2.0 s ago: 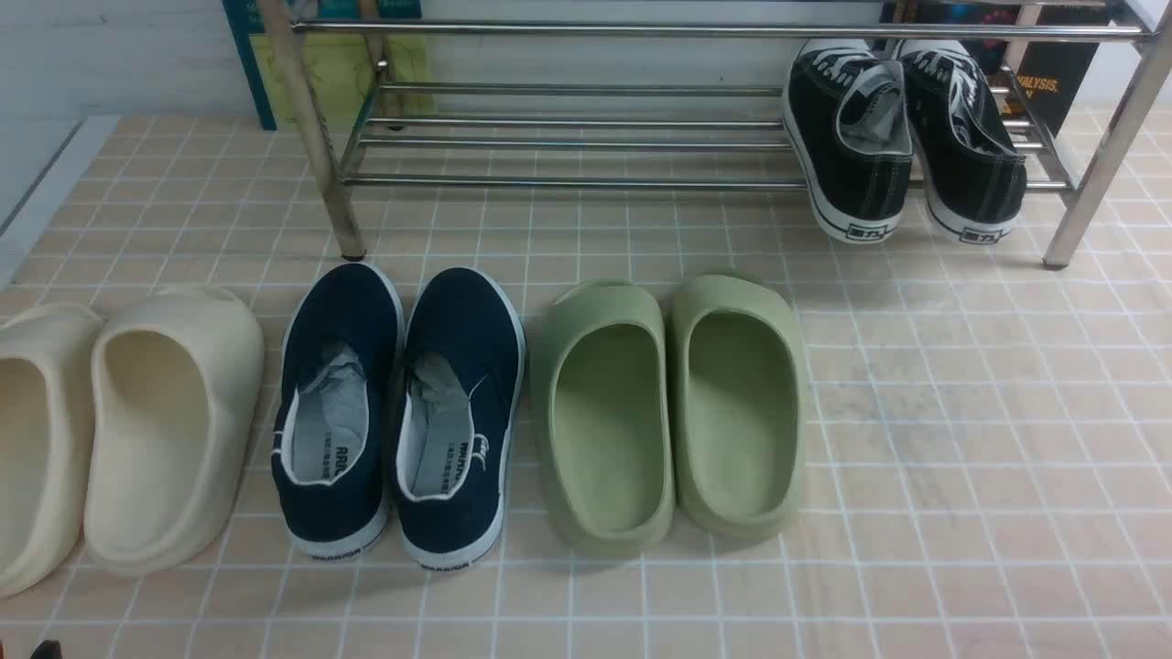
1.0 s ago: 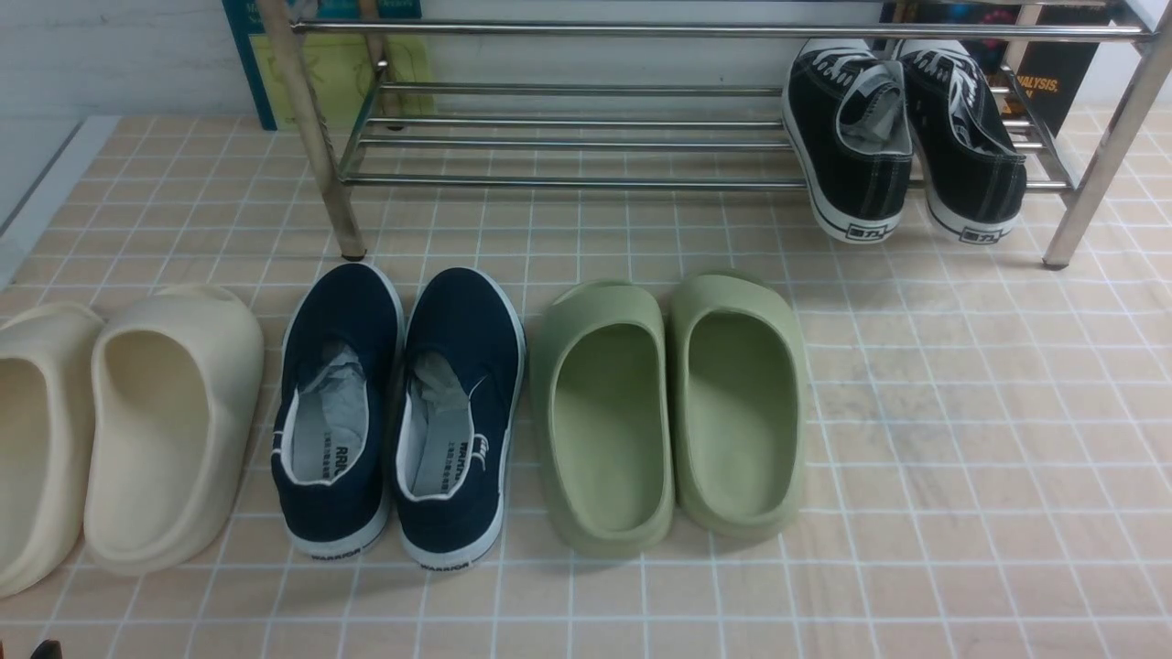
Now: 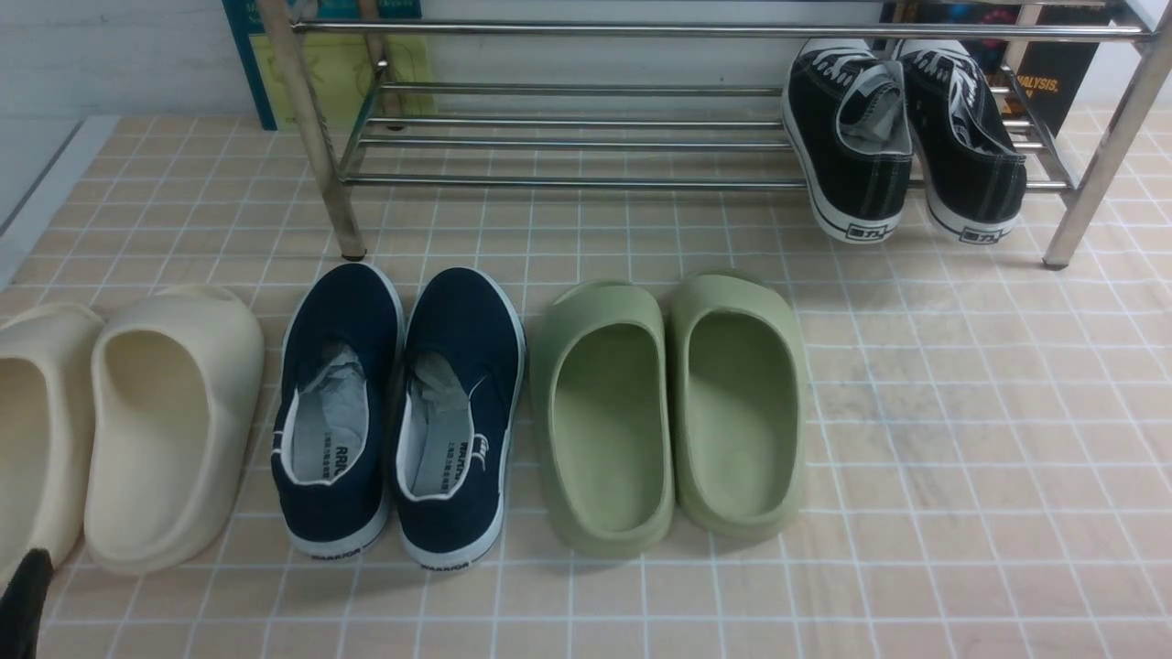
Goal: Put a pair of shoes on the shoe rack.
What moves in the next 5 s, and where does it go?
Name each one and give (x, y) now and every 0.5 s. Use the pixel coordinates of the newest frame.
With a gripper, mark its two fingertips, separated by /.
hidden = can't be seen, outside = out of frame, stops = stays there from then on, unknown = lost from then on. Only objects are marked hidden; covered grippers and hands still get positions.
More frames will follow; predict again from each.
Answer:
navy slip-on shoe: (339, 410) (339, 410) (339, 410) (339, 410) (339, 410) (316, 391) (278, 361) (403, 219) (449, 144) (441, 138) (432, 132)
robot's left gripper: outside/(58, 569) outside outside (97, 359)/(143, 345) (268, 415)/(323, 409) (290, 424)/(347, 427) (291, 323)/(300, 323) (412, 188)/(419, 188) (475, 124)/(481, 123) (464, 93)/(487, 89) (442, 58)/(482, 52)

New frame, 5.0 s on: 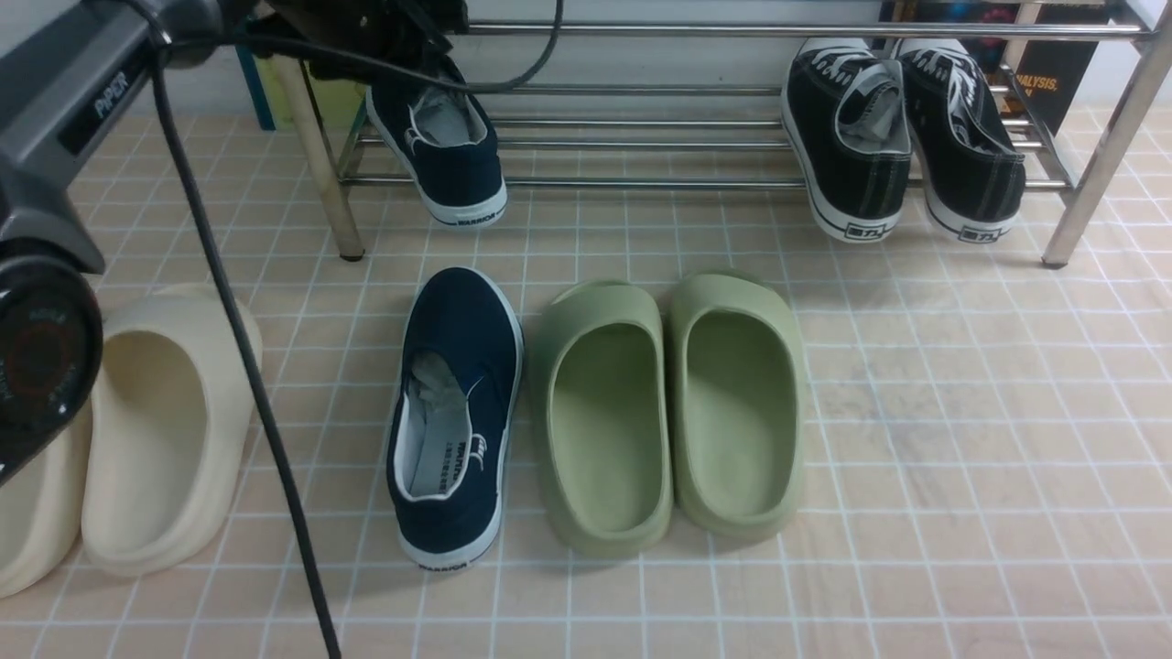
navy slip-on shoe: (456, 417) (456, 417) (456, 417) (456, 417) (456, 417) (452, 412) (453, 355) (526, 190) (541, 124) (537, 143) (535, 150)
robot's left gripper: (442, 58)/(482, 52) (595, 152)/(595, 152) (509, 165)/(510, 165) (493, 55)/(496, 56) (434, 373)/(443, 375) (440, 407)/(496, 416) (450, 333)/(455, 334) (562, 187)/(566, 188) (577, 100)/(581, 100) (560, 89)/(602, 88) (520, 19)/(534, 21)

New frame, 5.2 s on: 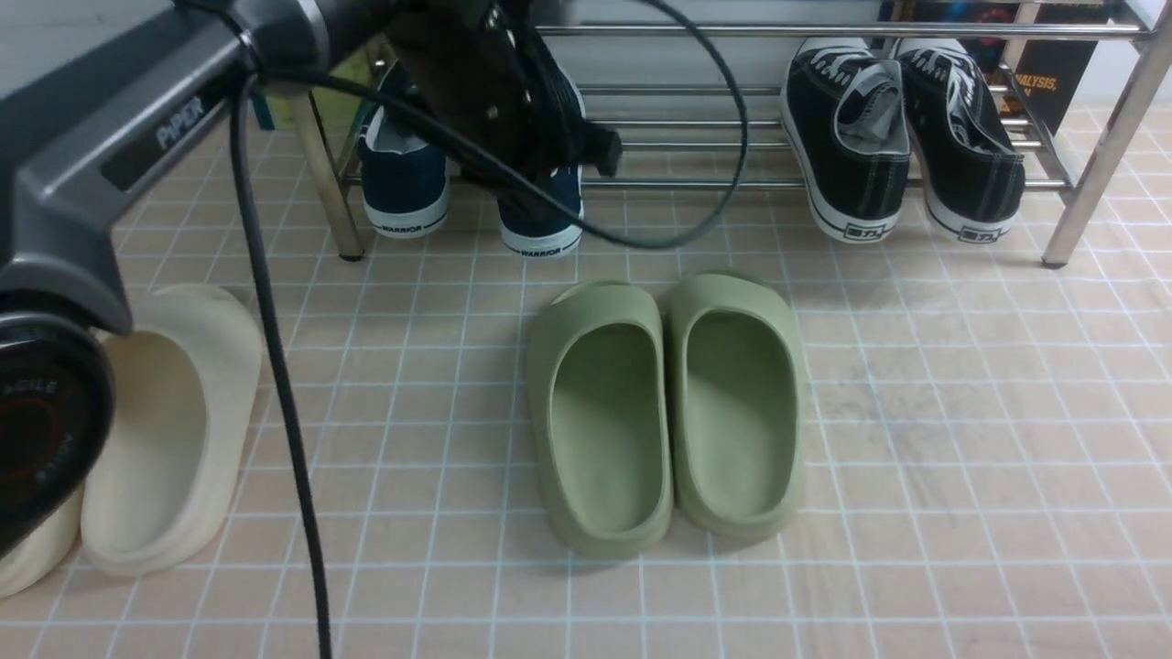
robot's left gripper: (602, 205)/(602, 205) (620, 221)/(620, 221) (579, 206)/(580, 206) (465, 212)/(467, 213) (479, 187)/(483, 188) (583, 183)/(587, 183) (556, 122)/(560, 123) outside (123, 394)/(125, 396) (179, 505)/(185, 508) (178, 505)/(186, 509)

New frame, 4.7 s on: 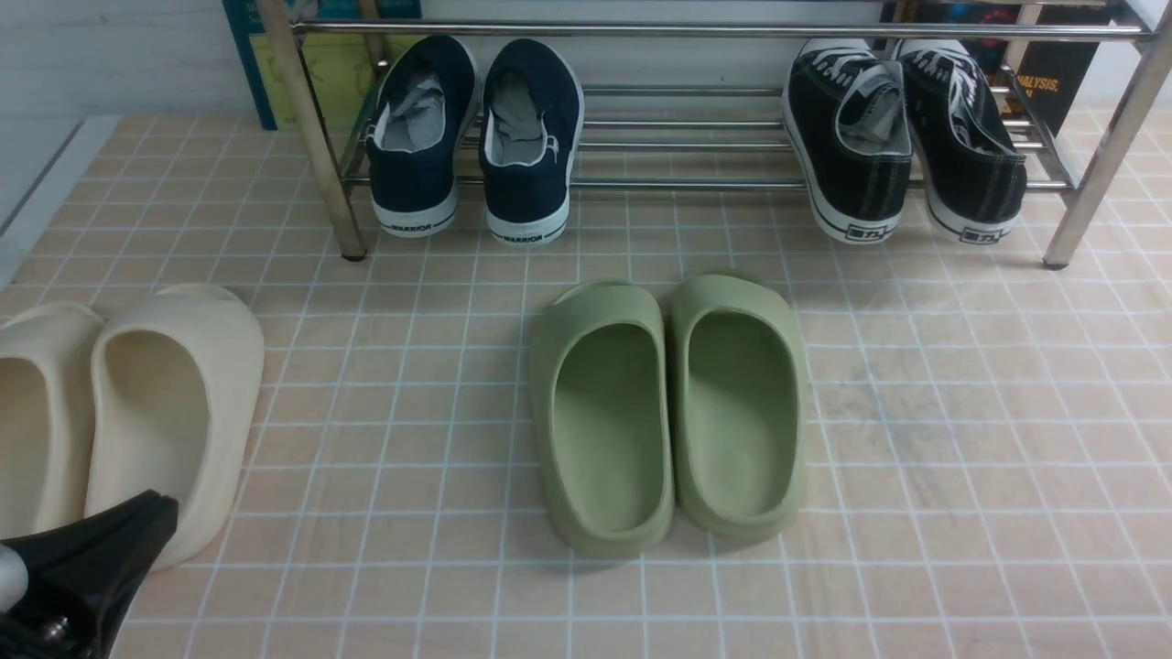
robot's left gripper: (178, 505)/(185, 509) (178, 505)/(186, 509) (169, 584)/(179, 589) (66, 656)/(79, 657) (66, 656)/(83, 657) outside outside outside outside outside outside

